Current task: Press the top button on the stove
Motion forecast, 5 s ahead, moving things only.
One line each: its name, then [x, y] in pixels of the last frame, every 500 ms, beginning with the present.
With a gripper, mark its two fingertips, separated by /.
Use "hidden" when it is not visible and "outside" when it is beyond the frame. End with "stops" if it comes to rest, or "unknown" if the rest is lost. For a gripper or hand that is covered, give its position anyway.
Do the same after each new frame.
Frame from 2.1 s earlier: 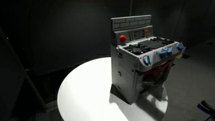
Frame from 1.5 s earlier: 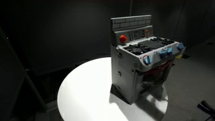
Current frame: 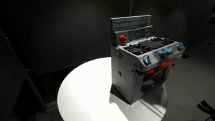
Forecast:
black robot gripper: outside [203, 23]/[211, 19] [198, 23]/[207, 18] [198, 22]/[207, 17] [196, 22]/[204, 17] [187, 24]/[195, 20] [178, 26]/[186, 22] [170, 28]/[178, 24] [164, 30]/[172, 26] [158, 31]/[166, 27] [154, 32]/[162, 28]

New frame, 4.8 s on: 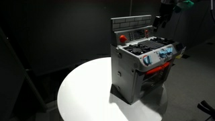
black robot gripper: [155, 32]/[163, 28] [152, 32]/[160, 29] [151, 31]/[159, 28] [150, 32]/[158, 28] [150, 32]/[158, 28] [149, 33]/[157, 29] [149, 33]/[157, 29] [148, 33]/[156, 29] [149, 32]/[157, 28] [149, 30]/[157, 27] [150, 29]/[158, 25]

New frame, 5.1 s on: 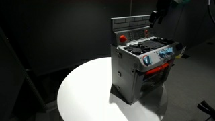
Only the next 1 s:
black robot gripper: [151, 27]/[159, 24] [161, 25]/[170, 21] [178, 25]/[188, 22]

